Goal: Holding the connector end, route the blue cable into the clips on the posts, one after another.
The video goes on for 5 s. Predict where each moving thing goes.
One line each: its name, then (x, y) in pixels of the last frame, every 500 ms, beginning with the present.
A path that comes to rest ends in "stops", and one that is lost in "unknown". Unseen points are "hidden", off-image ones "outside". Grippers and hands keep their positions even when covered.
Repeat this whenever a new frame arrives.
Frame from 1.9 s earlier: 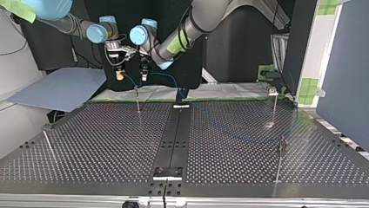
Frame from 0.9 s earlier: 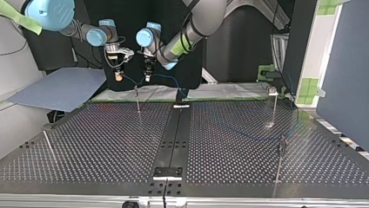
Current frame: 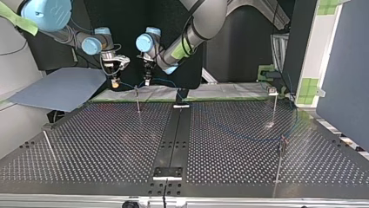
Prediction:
robot's left gripper: (146, 83) (145, 88) (146, 93) (144, 90) (148, 82) (142, 79) (143, 83) (143, 84) (145, 89) (146, 89) (141, 85)
robot's right gripper: (117, 83) (112, 85) (108, 89) (109, 87) (112, 81) (116, 80) (113, 83) (106, 89) stops

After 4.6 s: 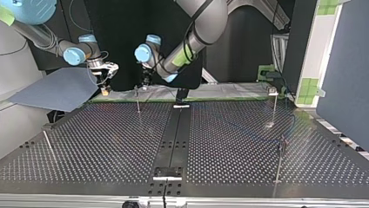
robot's left gripper: (144, 88) (140, 84) (136, 80) (138, 80) (140, 81) (141, 86) (142, 87) (140, 85) (141, 88) (147, 94) (150, 92)
robot's right gripper: (107, 91) (107, 91) (108, 91) (111, 84) (109, 85) (106, 88) (106, 90) (104, 90) (104, 91) (106, 94) (109, 92)

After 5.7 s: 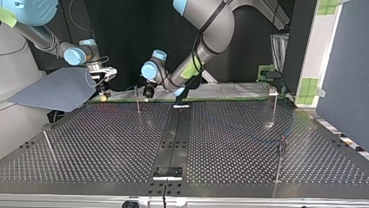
robot's left gripper: (146, 100) (153, 105) (153, 106) (151, 103) (152, 97) (145, 89) (138, 76) (139, 80) (141, 81) (141, 81) (143, 78)
robot's right gripper: (106, 96) (107, 99) (106, 102) (108, 102) (108, 102) (108, 102) (108, 102) (108, 102) (109, 102) (109, 99) (109, 90)

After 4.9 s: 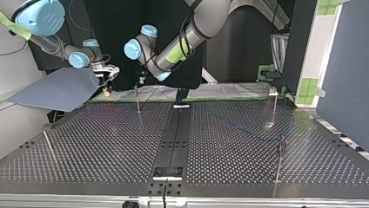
blue cable: (218, 118) (219, 116) (220, 115) (222, 114) (223, 112) stops
robot's left gripper: (143, 79) (146, 75) (143, 72) (140, 69) (145, 67) (146, 68) (149, 65) (149, 63) (144, 65) (148, 66) (146, 69)
robot's right gripper: (109, 91) (107, 87) (106, 82) (109, 82) (119, 85) (123, 81) stops

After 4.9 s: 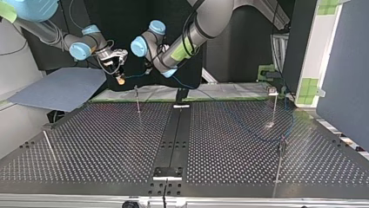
blue cable: (225, 110) (225, 110) (225, 110) (225, 111) (225, 111) (225, 111) (225, 111) (226, 110) (227, 108) (229, 106) (230, 102)
robot's left gripper: (146, 68) (148, 74) (151, 73) (153, 75) (151, 73) (154, 72) (154, 73) (156, 75) (156, 78) stops

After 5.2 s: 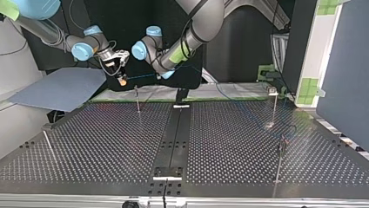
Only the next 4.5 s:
robot's left gripper: (159, 77) (155, 75) (155, 76) (154, 78) (152, 83) (149, 81) (148, 81) stops
robot's right gripper: (124, 80) (125, 80) (124, 80) (122, 80) (120, 78) (116, 81) (117, 80) (116, 81) (116, 83) (115, 85)

